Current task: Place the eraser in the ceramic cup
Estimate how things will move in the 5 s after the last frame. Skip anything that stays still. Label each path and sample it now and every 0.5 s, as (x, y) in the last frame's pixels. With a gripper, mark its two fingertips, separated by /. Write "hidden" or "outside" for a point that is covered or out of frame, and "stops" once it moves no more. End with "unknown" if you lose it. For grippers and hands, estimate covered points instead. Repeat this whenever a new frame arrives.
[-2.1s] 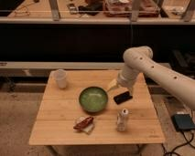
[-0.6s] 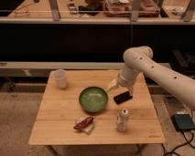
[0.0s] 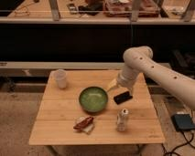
black rectangular eraser: (123, 97) (123, 97) (123, 97) (123, 97) (123, 97) (123, 97) (123, 97) (123, 97) (123, 97) (122, 97) (118, 98)
robot's right gripper: (128, 94)/(108, 92) (128, 94)/(108, 92) (128, 94)/(108, 92) (129, 94)/(108, 92) (135, 87)/(115, 80) (133, 89)/(116, 79) (129, 96)/(113, 86) (131, 96)/(116, 87) (131, 98)/(115, 89) (131, 99)/(115, 92) (122, 98)/(116, 95)

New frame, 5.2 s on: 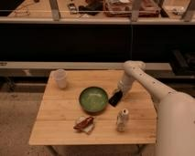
black rectangular eraser: (116, 98) (120, 89) (119, 78) (112, 72) (109, 69) (93, 61) (78, 56) (75, 54) (75, 54) (71, 58) (66, 63)
robot's right gripper: (119, 97)/(116, 96) (122, 88)/(121, 88) (117, 73)/(116, 73) (110, 69)/(109, 68) (109, 69)/(108, 68) (93, 61)/(92, 60) (77, 54)/(76, 54) (76, 54)/(75, 54) (77, 53)/(76, 53) (72, 58)/(71, 57) (70, 61)/(69, 60)

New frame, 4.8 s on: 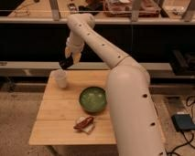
black rectangular eraser: (68, 61) (64, 66) (60, 70) (59, 72) (59, 71) (59, 70) (59, 71) (59, 72) (59, 74) stops
robot's right gripper: (71, 60)/(70, 59) (67, 63)/(66, 62) (61, 70)/(60, 69) (59, 71)/(58, 70) (61, 69)/(60, 69) (61, 68)/(60, 67) (58, 68)/(58, 67) (60, 70)/(59, 69) (63, 76)/(55, 69) (65, 78)/(53, 65) (65, 76)/(52, 63)

